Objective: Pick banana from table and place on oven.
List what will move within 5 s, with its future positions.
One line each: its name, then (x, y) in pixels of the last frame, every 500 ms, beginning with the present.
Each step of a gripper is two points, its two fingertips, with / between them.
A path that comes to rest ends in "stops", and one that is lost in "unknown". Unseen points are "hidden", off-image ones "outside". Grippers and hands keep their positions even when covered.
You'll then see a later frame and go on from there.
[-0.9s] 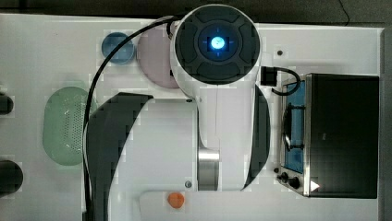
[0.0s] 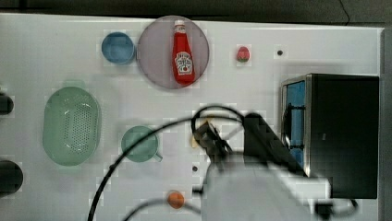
yellow peeled toy banana: (203, 132) hidden hidden (203, 132) (203, 132) hidden hidden hidden (233, 105) (317, 117) (353, 150)
gripper: (240, 172)/(211, 135) (219, 144)/(199, 119) (217, 132)/(200, 111) (217, 139)/(201, 118) (212, 144)/(197, 125) (210, 137)/(205, 130) (207, 135)/(202, 128) (213, 138)/(205, 127) (241, 120)/(231, 105) (313, 134)/(306, 123) (367, 168)/(357, 157)

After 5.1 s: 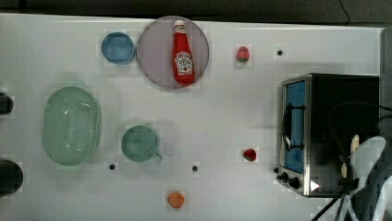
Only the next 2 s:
yellow peeled toy banana: (356, 160) (343, 154) hidden hidden (343, 154)
gripper: (374, 171)/(363, 159) (382, 159)/(357, 135) (350, 156)/(321, 131) (265, 148)/(230, 116) (213, 172)/(176, 135)

